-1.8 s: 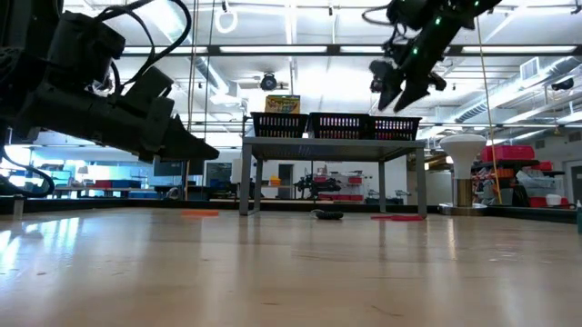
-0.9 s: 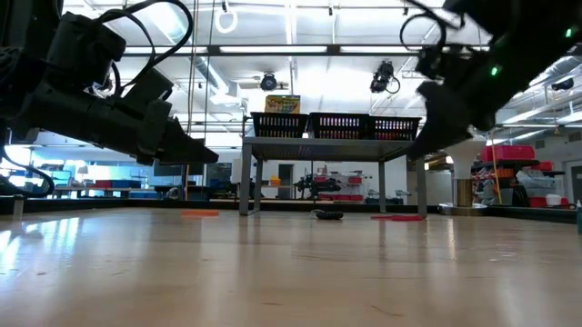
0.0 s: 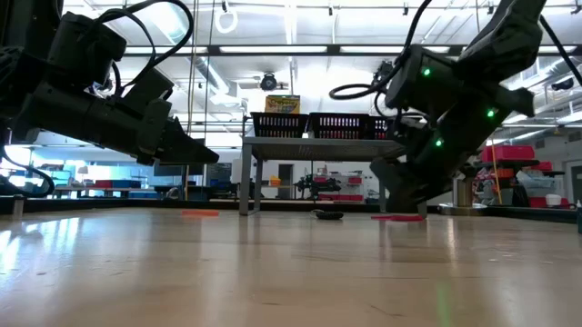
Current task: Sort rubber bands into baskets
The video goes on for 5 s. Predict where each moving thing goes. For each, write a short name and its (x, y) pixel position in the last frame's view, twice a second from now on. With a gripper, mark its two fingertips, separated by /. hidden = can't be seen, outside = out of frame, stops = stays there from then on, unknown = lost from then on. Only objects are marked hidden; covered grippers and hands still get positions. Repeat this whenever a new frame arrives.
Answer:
thin red rubber band: (397, 217) (399, 217) (391, 203) (356, 143) (328, 89) (335, 102) hidden hidden hidden hidden hidden
robot's left gripper: (215, 159)/(217, 158) (215, 159)/(217, 158) (216, 159)/(217, 158) (216, 159)/(218, 158) (215, 160)/(217, 159) (215, 161)/(217, 160) (214, 164)/(216, 163) (216, 168)/(216, 167) (238, 162)/(235, 161) (261, 204)/(259, 205) (264, 205)/(262, 205)
robot's right gripper: (388, 209)/(400, 206) (389, 219)/(397, 217) (386, 203)/(386, 203) (350, 98)/(350, 98) (327, 26)/(327, 26) (327, 67)/(328, 67) (325, 92)/(337, 93) (358, 84)/(359, 84) (452, 82)/(452, 82) outside outside

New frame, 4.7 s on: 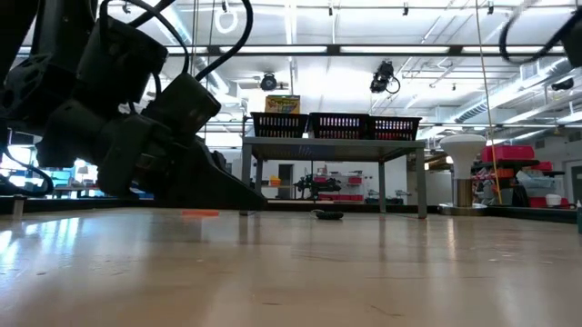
yellow and green crayon box: (579, 217) (570, 220) (558, 222) (550, 223) (518, 225) (537, 224) (537, 224) (531, 224) (523, 224) (503, 224) (496, 224)
robot's right gripper: outside outside outside outside (530, 196)/(531, 200) (571, 203)/(575, 207) outside outside outside outside (561, 221)/(564, 223)

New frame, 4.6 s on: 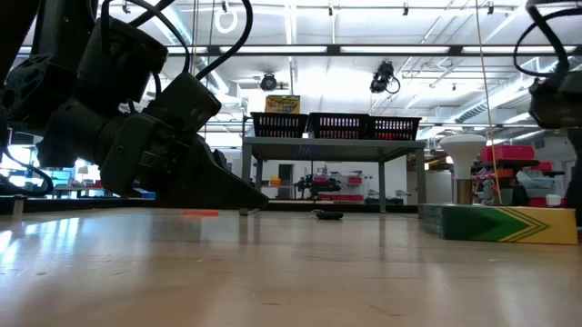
yellow and green crayon box: (499, 224) (495, 224) (488, 223) (471, 221) (426, 198) (333, 141) (323, 142) (312, 128) (295, 102) (275, 70) (256, 38)
robot's left gripper: (265, 202)/(264, 202) (265, 202)/(264, 202) (265, 202)/(264, 202) (265, 202)/(264, 202) (265, 176)/(264, 175) (224, 150)/(223, 147) (237, 142)/(235, 134) (294, 111)/(302, 102) (295, 121)/(299, 118) (266, 88)/(266, 82) (257, 48)/(255, 38)
robot's right gripper: (574, 227)/(580, 232) (567, 224)/(572, 228) (546, 219)/(558, 227) (529, 230)/(534, 235) (461, 195)/(461, 195) (352, 111)/(352, 111) (343, 106)/(343, 106) (342, 94)/(342, 94) (331, 80)/(331, 80) (325, 35)/(326, 45) outside/(286, 17)

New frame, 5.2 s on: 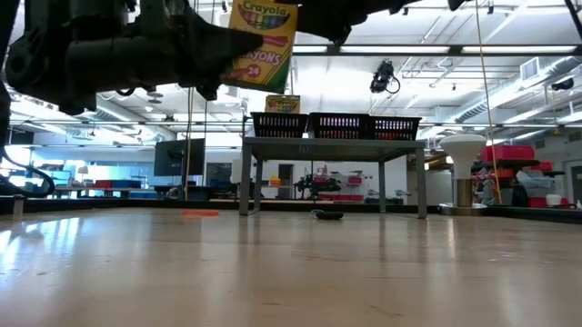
yellow and green crayon box: (260, 40) (264, 38) (272, 48) (275, 74) (279, 100) (280, 109) stops
robot's left gripper: (263, 50)/(261, 41) (267, 50)/(266, 40) (220, 74)/(222, 57) (208, 91)/(209, 75) (208, 96)/(209, 79) (208, 101)/(209, 85) (203, 133)/(204, 129) (201, 177)/(202, 177) (195, 195)/(197, 198) (194, 215)/(194, 218) (198, 202)/(198, 202)
robot's right gripper: outside/(277, 22) (268, 3)/(268, 14) (272, 19)/(274, 24) (281, 60)/(282, 61) (278, 87)/(280, 88) (275, 82)/(281, 81) (287, 66)/(287, 66) (333, 109)/(333, 109) (381, 82)/(380, 82) stops

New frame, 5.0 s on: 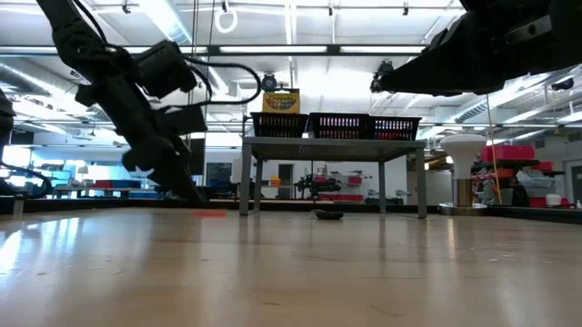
orange rubber band: (208, 213) (210, 213) (210, 213) (210, 213) (200, 207) (211, 188) (222, 168) (233, 149) (270, 136) (324, 68) (355, 59)
robot's left gripper: (198, 202)/(198, 202) (202, 195)/(203, 197) (202, 199)/(200, 203) (198, 211)/(196, 215) (194, 205)/(194, 205) (217, 165)/(217, 165) (241, 134)/(241, 134) (241, 136)/(240, 135) (230, 125)/(222, 116) (213, 124)/(209, 120) (206, 125)/(208, 122)
robot's right gripper: (381, 83)/(381, 83) (383, 87)/(382, 88) (383, 87)/(382, 87) (383, 87)/(382, 87) (383, 87)/(382, 87) (364, 126)/(363, 126) (263, 156)/(270, 147) (250, 142)/(251, 141) (266, 129)/(266, 128) (340, 26)/(340, 26) (349, 56)/(349, 56)

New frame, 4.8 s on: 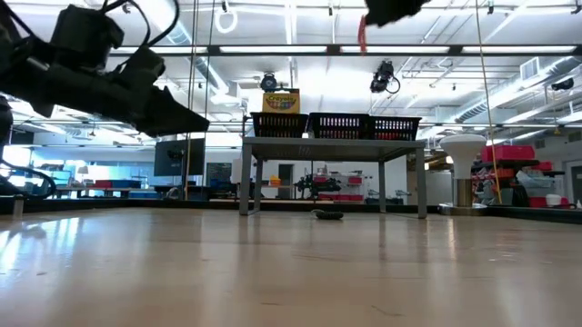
orange rubber band: (363, 35) (342, 97) hidden hidden hidden hidden hidden hidden hidden hidden hidden
black coiled hair tie: (328, 215) (328, 215) (328, 215) (328, 215) (328, 215) (328, 215) (328, 215) (328, 215) (331, 200) (352, 137) (384, 109)
robot's right gripper: (364, 20)/(364, 20) (340, 96)/(340, 96) (334, 116)/(340, 115) (342, 100)/(357, 104) (339, 93)/(354, 100) (344, 114)/(345, 114) (347, 186)/(350, 186) (333, 207)/(350, 208) (336, 216)/(340, 216) (357, 114)/(358, 115) (388, 111)/(390, 111)

